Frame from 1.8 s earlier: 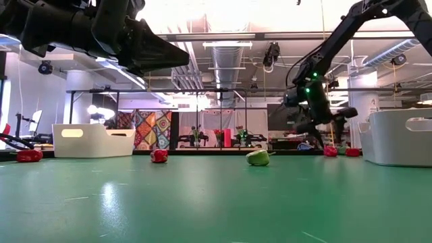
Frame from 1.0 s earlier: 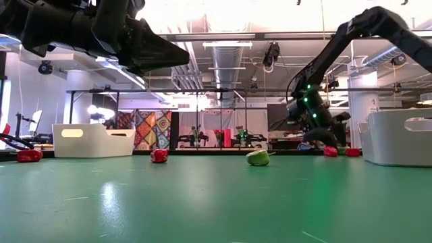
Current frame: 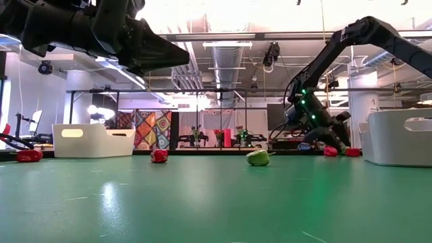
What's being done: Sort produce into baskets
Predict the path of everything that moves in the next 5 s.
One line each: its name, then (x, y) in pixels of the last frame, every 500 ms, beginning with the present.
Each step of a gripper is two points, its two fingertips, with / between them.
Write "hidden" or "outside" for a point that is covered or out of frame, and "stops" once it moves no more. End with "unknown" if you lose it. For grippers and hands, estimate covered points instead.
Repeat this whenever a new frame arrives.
green pepper: (342, 151) (340, 151) (336, 151) (333, 148) (298, 124) (244, 118) (242, 134) (239, 150) (238, 156) stops
robot's left gripper: (188, 59)/(188, 56) (188, 59)/(188, 56) (188, 59)/(188, 56) (188, 59)/(188, 56) (188, 59)/(188, 56) (188, 59)/(188, 56) (188, 60)/(188, 57) (188, 59)/(188, 56) (188, 59)/(188, 56) (189, 54)/(189, 50) (190, 47)/(190, 45)
robot's right gripper: (342, 151)/(350, 146) (339, 151)/(346, 147) (330, 155)/(342, 152) (330, 155)/(336, 154) (298, 128)/(302, 127) (246, 126)/(248, 126) (240, 165)/(243, 162) (256, 129)/(260, 128) (354, 72)/(354, 78) outside outside

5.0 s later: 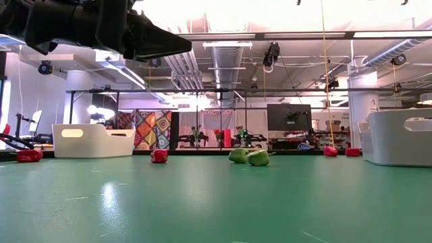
white plastic basket: (400, 137) (400, 137) (400, 137) (400, 137) (400, 137) (400, 137) (400, 137) (400, 137) (382, 138) (378, 138) (387, 138)
robot's left gripper: (190, 47)/(190, 45) (191, 18)/(192, 16) (191, 16)/(191, 14) (191, 19)/(192, 17) (190, 10)/(190, 7) outside outside (179, 12)/(180, 11) stops
robot's right gripper: outside outside outside outside outside outside (386, 118)/(388, 117) (384, 143)/(390, 137) (327, 130)/(335, 129) (303, 116)/(314, 115) (315, 124)/(327, 125)

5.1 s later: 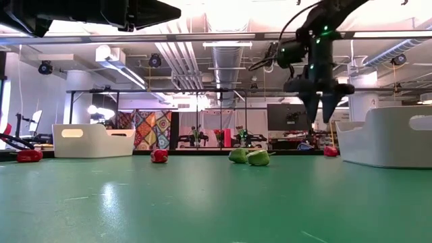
red pepper: (330, 151) (330, 151) (329, 144) (323, 110) (330, 89) hidden hidden hidden hidden hidden hidden
robot's left gripper: (179, 14)/(180, 13) (178, 9)/(180, 8) (178, 9)/(180, 8) (178, 9)/(180, 7) (178, 6)/(179, 4) (178, 5)/(179, 3) (178, 5)/(179, 3) (178, 7)/(179, 5) (178, 11)/(180, 10) stops
robot's right gripper: (312, 124)/(324, 124) (320, 151)/(336, 146) (324, 156)/(334, 154) (320, 130)/(324, 130) (361, 107)/(366, 107) (377, 140)/(387, 135) (318, 89)/(330, 88) (342, 127)/(350, 122) (350, 151)/(358, 144) (352, 156)/(358, 151) (331, 132)/(334, 130)

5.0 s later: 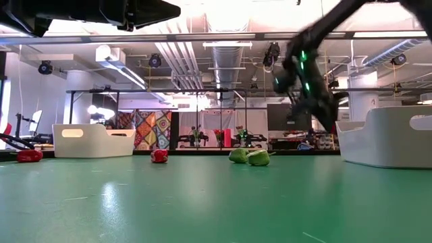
red pepper: (333, 129) (332, 90) hidden hidden hidden hidden hidden hidden hidden hidden hidden
robot's left gripper: (178, 12)/(179, 11) (178, 12)/(179, 10) (179, 15)/(180, 13) (171, 33)/(173, 33) (119, 32)/(117, 19) (49, 109)/(51, 110) (34, 149)/(38, 151) (16, 159)/(18, 165) (3, 135)/(4, 133) outside outside
robot's right gripper: (331, 132)/(334, 130) (343, 98)/(346, 97) (391, 132)/(395, 130) (371, 115)/(381, 110) (322, 52)/(328, 55) (259, 41)/(265, 47) (256, 55)/(261, 58) (252, 62)/(257, 64) (258, 73)/(263, 74) (257, 76)/(262, 76) (261, 92)/(264, 91)

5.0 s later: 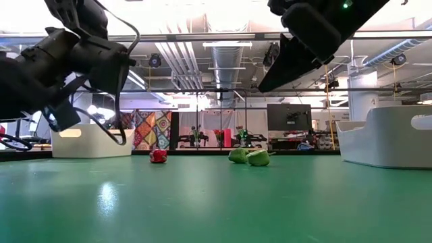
red pepper: hidden hidden hidden (105, 90) (217, 45) (302, 46) (358, 90) hidden hidden hidden hidden
robot's left gripper: outside outside outside outside (226, 34)/(227, 29) (303, 40)/(305, 36) (356, 81)/(360, 79) (382, 115)/(387, 114) (365, 127)/(374, 126) (357, 76)/(364, 64) (237, 108)/(234, 101)
robot's right gripper: (261, 92)/(264, 91) (260, 94)/(263, 94) (261, 95)/(265, 95) (261, 97)/(264, 96) (285, 104)/(287, 103) (369, 61)/(369, 63) (419, 57)/(419, 59) outside (429, 63)/(429, 65) (376, 31)/(376, 34) (350, 22)/(350, 24)

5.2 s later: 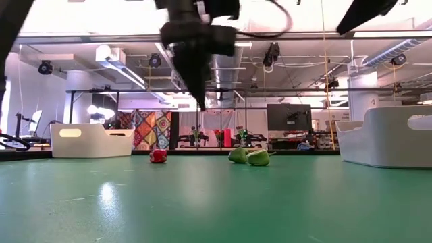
red pepper: (159, 156) (159, 156) (159, 156) (159, 156) (159, 156) (246, 103) (326, 85) (393, 119) hidden hidden hidden
robot's left gripper: (206, 107)/(204, 104) (165, 96)/(162, 90) (157, 41)/(151, 33) (154, 40)/(147, 31) (154, 39)/(147, 31) (153, 46)/(147, 38) (154, 47)/(147, 39) (156, 46)/(150, 38) (163, 38)/(157, 30) (218, 93)/(218, 86) (235, 119)/(236, 115)
robot's right gripper: (339, 33)/(339, 34) (248, 83)/(252, 87) (187, 140)/(199, 137) (153, 152)/(171, 150) (153, 165)/(167, 163) (192, 121)/(197, 121) (348, 86)/(355, 84) (402, 136)/(410, 132) (390, 129)/(406, 120) (329, 71)/(338, 71) (339, 50)/(345, 53)

